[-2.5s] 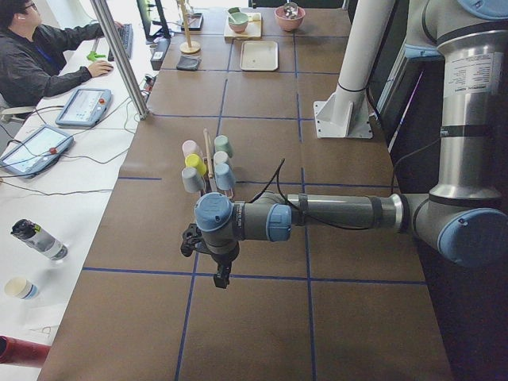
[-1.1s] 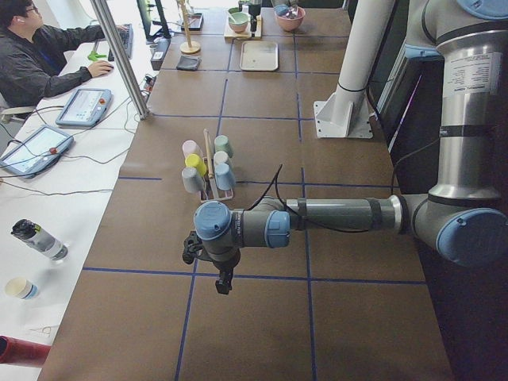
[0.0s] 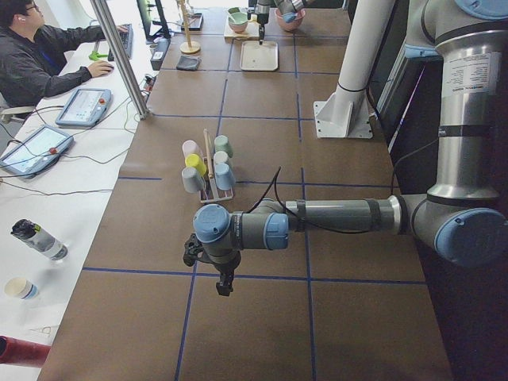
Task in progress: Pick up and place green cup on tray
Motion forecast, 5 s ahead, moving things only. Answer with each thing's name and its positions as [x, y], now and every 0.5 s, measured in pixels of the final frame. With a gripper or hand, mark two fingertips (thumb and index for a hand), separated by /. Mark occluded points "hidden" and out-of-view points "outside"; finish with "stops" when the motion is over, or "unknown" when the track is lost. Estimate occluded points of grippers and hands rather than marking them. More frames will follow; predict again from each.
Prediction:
cream tray: [260, 56] [261, 56] [261, 57] [256, 61] [251, 65] [248, 73] [248, 87] [247, 101] [249, 108] [253, 112] [256, 115]
hand on the left: [121, 31]/[128, 29] [121, 31]/[128, 29] [121, 31]/[128, 29] [121, 31]/[128, 29] [121, 31]/[128, 29] [121, 31]/[128, 29] [121, 31]/[128, 29] [121, 31]/[128, 29] [117, 34]/[125, 32] [112, 38]/[120, 35] [106, 41]/[113, 37]
robot's right gripper: [261, 44]/[261, 42] [261, 44]/[261, 43] [261, 43]/[261, 43] [258, 41]/[258, 41] [252, 46]/[252, 46] [245, 57]/[245, 57] [242, 68]/[242, 68] [248, 81]/[248, 81] [255, 92]/[255, 92] [258, 96]/[258, 95] [258, 97]/[258, 96]

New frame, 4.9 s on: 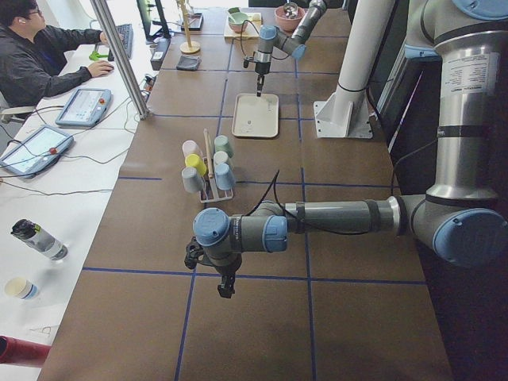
hand on the right: [104, 62]/[113, 65] [104, 61]/[112, 65] [103, 61]/[112, 64] [103, 62]/[112, 65] [103, 62]/[112, 65] [102, 61]/[108, 56] [103, 53]/[109, 48] [103, 53]/[110, 51] [104, 61]/[112, 63] stops
hand on the left: [108, 42]/[116, 38] [89, 31]/[94, 28] [70, 23]/[72, 20] [54, 22]/[52, 17] [37, 21]/[32, 13] [35, 21]/[30, 14] [37, 18]/[30, 8] [36, 16]/[28, 7] stops
robot's left gripper: [232, 291]/[239, 263] [232, 291]/[239, 263] [232, 291]/[239, 263] [231, 291]/[238, 263] [230, 290]/[237, 262] [228, 287]/[235, 260] [221, 283]/[229, 256] [214, 279]/[223, 252] [211, 277]/[221, 250] [196, 263]/[208, 237] [171, 224]/[183, 200]
robot's right gripper: [259, 96]/[259, 96] [256, 97]/[257, 93] [247, 77]/[247, 69] [245, 47]/[242, 38] [252, 24]/[246, 16] [267, 9]/[264, 2] stops

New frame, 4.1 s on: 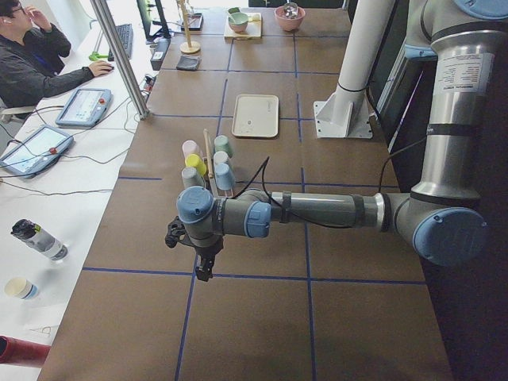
hand on the right: [104, 62]/[113, 65] [104, 62]/[113, 65] [104, 62]/[113, 65] [104, 62]/[113, 65] [104, 62]/[113, 65] [103, 62]/[112, 65] [100, 60]/[107, 62] [96, 58]/[103, 59] stops
hand on the left: [31, 16]/[23, 9] [32, 16]/[24, 8] [33, 15]/[25, 7] [37, 15]/[29, 7] [43, 13]/[36, 5] [49, 9]/[42, 2] [47, 12]/[41, 7] [46, 16]/[39, 12] [42, 25]/[34, 20] [40, 35]/[31, 28] [44, 41]/[37, 36]
robot's left gripper: [210, 276]/[220, 249] [191, 257]/[203, 232] [169, 217]/[182, 193] [178, 164]/[195, 146] [188, 125]/[207, 113] [198, 119]/[220, 114] [212, 120]/[234, 125] [215, 116]/[235, 126] [215, 119]/[234, 130] [218, 124]/[235, 134] [216, 133]/[233, 143]

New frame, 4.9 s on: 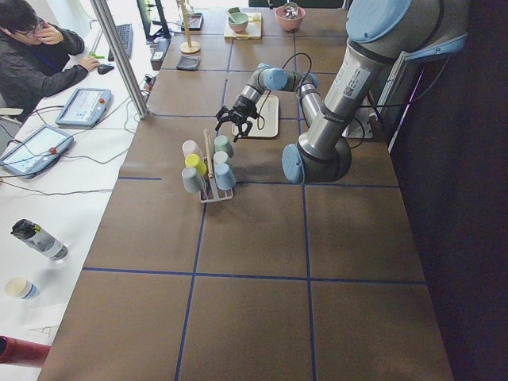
green cup: [224, 147] [224, 147] [224, 147] [222, 146] [219, 145] [216, 141] [214, 133] [212, 125] [217, 116] [223, 107] [229, 98]
hand on the left: [43, 39]/[35, 33] [53, 52]/[51, 51] [63, 66]/[67, 69] [68, 73]/[76, 79] stops
robot's left gripper: [216, 132]/[233, 142] [216, 139]/[232, 149] [217, 145]/[233, 155] [216, 148]/[231, 159] [213, 146]/[225, 155] [212, 144]/[223, 152] [213, 138]/[222, 145] [210, 124]/[220, 132] [210, 111]/[220, 120] [218, 99]/[229, 108] [222, 90]/[233, 94]

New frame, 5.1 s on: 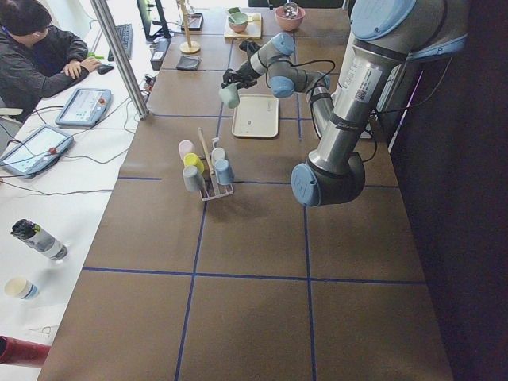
green cup: [229, 96] [230, 92] [230, 87] [234, 88] [243, 96] [251, 103] [252, 105] stops
robot's left gripper: [222, 88]/[233, 91] [223, 78]/[232, 73] [222, 77]/[231, 70] [224, 90]/[234, 82] [239, 99]/[250, 94] [245, 99]/[255, 94] [245, 100]/[255, 96] stops

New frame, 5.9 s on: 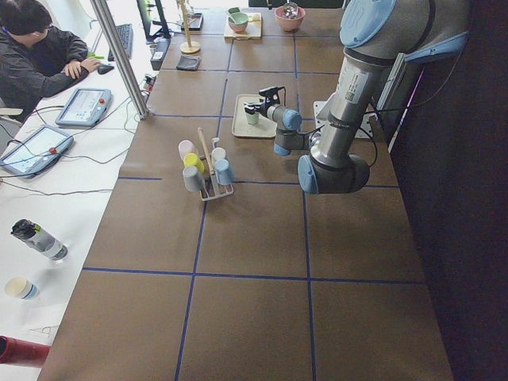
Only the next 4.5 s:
hand on the left: [68, 73]/[76, 79] [68, 73]/[76, 79] [68, 73]/[76, 79] [66, 69]/[73, 74] [53, 47]/[54, 45] [41, 24]/[35, 17] [41, 28]/[39, 28] [42, 33]/[44, 40] stops
robot's left gripper: [245, 105]/[259, 100] [244, 99]/[259, 95] [236, 78]/[253, 74] [224, 77]/[243, 74] [201, 101]/[222, 96] [172, 135]/[196, 130] [145, 201]/[168, 183] [162, 280]/[177, 250] [197, 318]/[208, 286] [198, 303]/[209, 273]

